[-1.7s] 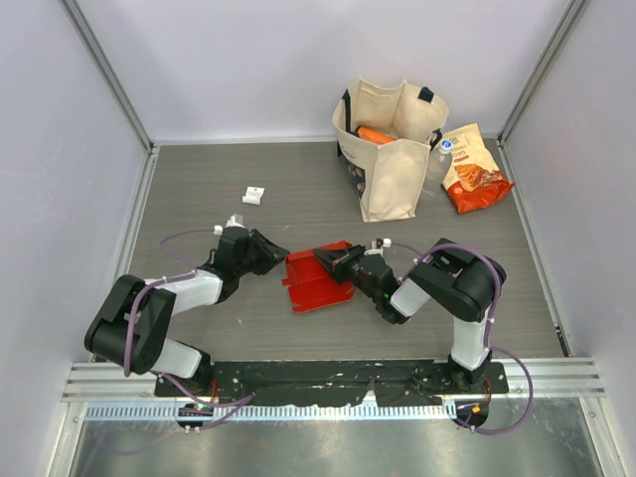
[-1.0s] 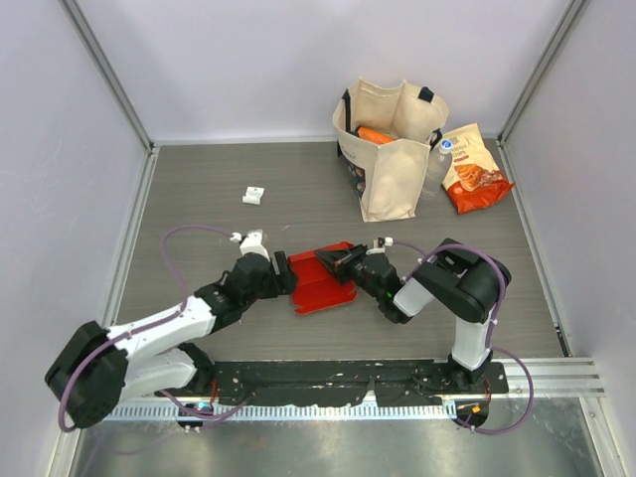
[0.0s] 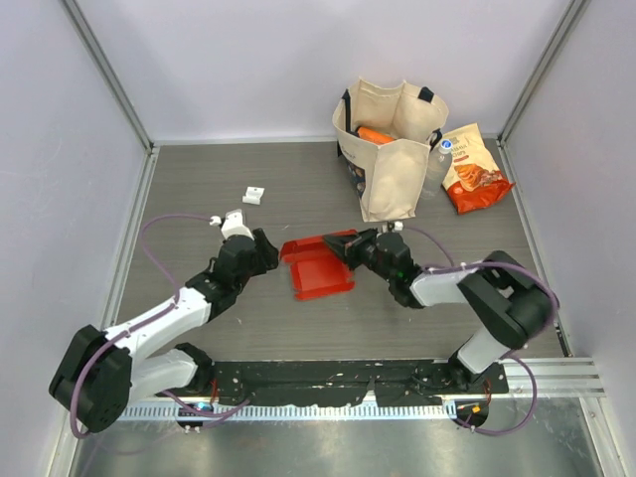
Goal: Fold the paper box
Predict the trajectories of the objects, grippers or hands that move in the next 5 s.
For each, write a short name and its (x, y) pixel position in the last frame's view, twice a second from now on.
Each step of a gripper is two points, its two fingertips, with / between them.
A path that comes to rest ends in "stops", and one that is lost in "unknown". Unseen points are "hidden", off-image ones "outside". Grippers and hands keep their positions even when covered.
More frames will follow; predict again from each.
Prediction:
red paper box: (320, 264) (317, 241) (311, 218) (313, 208) (315, 215) (330, 241) (333, 263) (336, 269) (332, 263) stops
robot's left gripper: (260, 254)/(276, 249) (257, 249)/(277, 244) (254, 234)/(266, 222) (282, 222)/(282, 209) (263, 207)/(268, 199) (261, 238)/(276, 232) (269, 253)/(285, 249) (276, 257)/(295, 253) (280, 252)/(299, 249) (280, 250)/(297, 248) (287, 253)/(295, 252)
robot's right gripper: (323, 239)/(323, 239) (335, 206)/(335, 206) (329, 192)/(329, 192) (334, 181)/(334, 181) (335, 184)/(335, 184) (338, 216)/(338, 217) (334, 231)/(334, 231) (335, 240)/(335, 240) (334, 235)/(334, 236) stops

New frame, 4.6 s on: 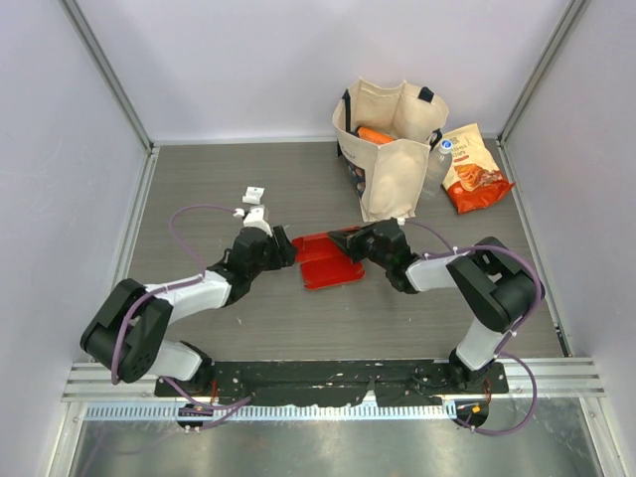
red paper box: (328, 258) (333, 260) (339, 262) (340, 266) (337, 270) (338, 271) (339, 271) (338, 271) (336, 272) (335, 272) (335, 266)
robot's left gripper: (280, 251)/(296, 249) (294, 256)/(299, 255) (314, 261)/(317, 260) (317, 262)/(325, 261) (298, 262)/(308, 262) (285, 268)/(298, 267) (300, 264)/(313, 267) (300, 261)/(316, 266) (305, 263)/(316, 267) (304, 260)/(309, 261) (307, 252)/(308, 252)
robot's right gripper: (329, 235)/(329, 235) (331, 238)/(331, 238) (336, 238)/(336, 238) (337, 240)/(337, 240) (334, 246)/(334, 247) (334, 248)/(334, 248) (334, 249)/(334, 249) (334, 248)/(334, 248) (331, 252)/(331, 252) (331, 254)/(331, 254) (334, 247)/(334, 247)

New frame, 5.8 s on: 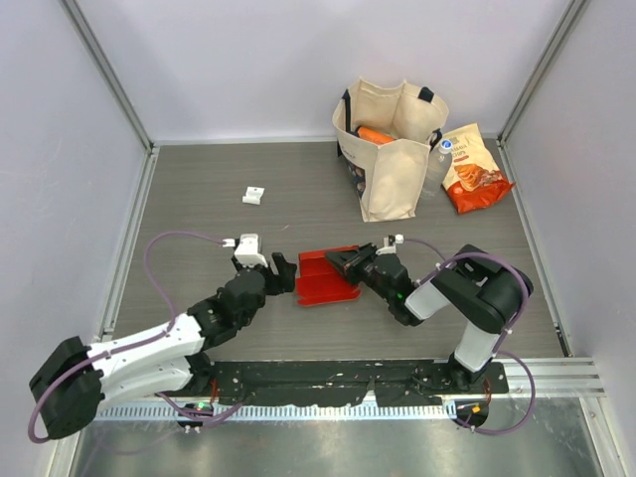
robot's left gripper: (270, 264)/(294, 263) (273, 253)/(301, 252) (288, 271)/(310, 276) (290, 278)/(306, 282) (299, 270)/(307, 271) (304, 264)/(305, 264) (304, 266)/(305, 266) stops
robot's right gripper: (326, 253)/(327, 256) (325, 250)/(342, 261) (360, 249)/(383, 251) (364, 248)/(386, 250) (362, 246)/(379, 248) (344, 257)/(358, 257) (347, 258)/(361, 261) (346, 260)/(358, 265) (347, 258)/(349, 260) (349, 256)/(354, 260) (367, 269)/(367, 269)

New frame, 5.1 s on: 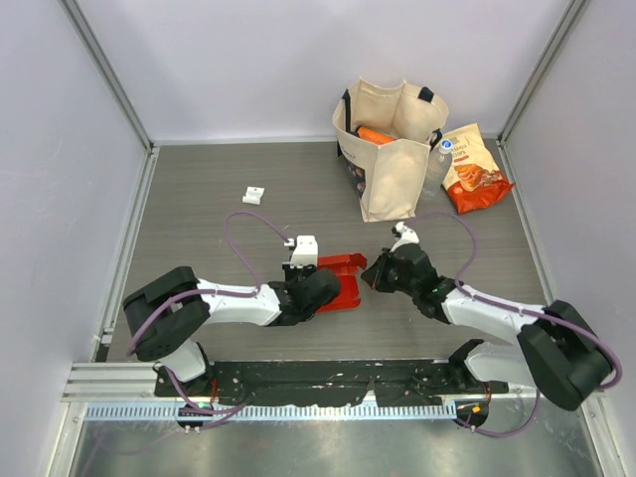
robot's right gripper: (364, 275)/(364, 275) (362, 270)/(362, 270) (351, 268)/(351, 268) (346, 268)/(346, 268) (348, 272)/(349, 272) (349, 294)/(350, 294) (356, 265)/(373, 261) (357, 264)/(370, 256) (352, 261)/(352, 261) (343, 271)/(344, 271) (338, 276)/(340, 276)

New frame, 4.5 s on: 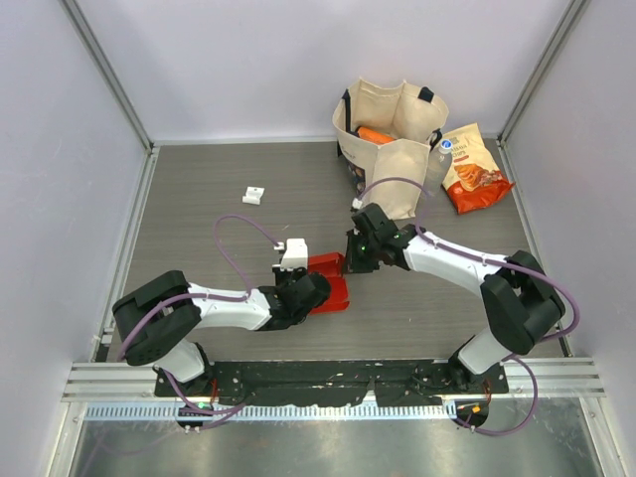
robot's right gripper: (343, 272)/(343, 272) (338, 276)/(340, 277) (351, 251)/(366, 250) (351, 275)/(364, 270) (339, 270)/(348, 263) (333, 263)/(336, 260) (333, 257)/(335, 256) (330, 251)/(332, 250) (334, 269)/(357, 261) (342, 290)/(356, 291) (335, 299)/(335, 299)

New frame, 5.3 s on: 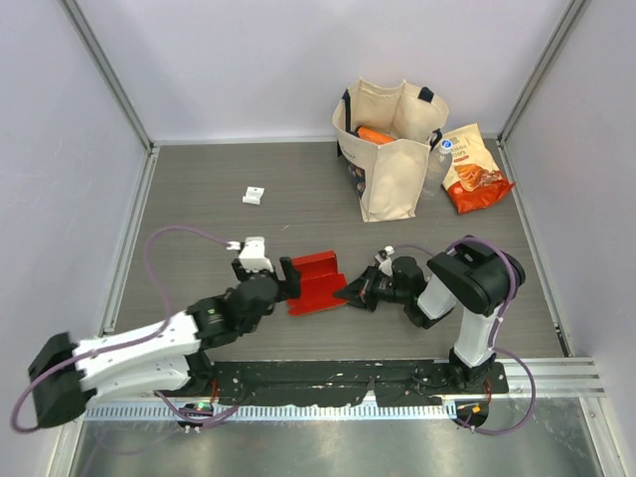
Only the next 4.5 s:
red paper box: (316, 283) (316, 276) (321, 282) (320, 284) (322, 284) (326, 280) (329, 278) (331, 277) (332, 275) (329, 269)
robot's left gripper: (268, 271)/(299, 271) (265, 276)/(286, 276) (279, 274)/(296, 275) (285, 272)/(298, 274) (280, 275)/(289, 275) (279, 274)/(292, 274) (278, 274)/(296, 274) (285, 282)/(301, 282) (286, 285)/(302, 285) (286, 287)/(301, 287)
robot's right gripper: (334, 295)/(335, 296) (336, 289)/(336, 289) (342, 288)/(353, 294) (343, 276)/(359, 270) (343, 265)/(356, 260) (337, 256)/(345, 252) (338, 249)/(342, 248) (337, 255)/(349, 250) (331, 251)/(343, 244) (331, 242)/(333, 240)

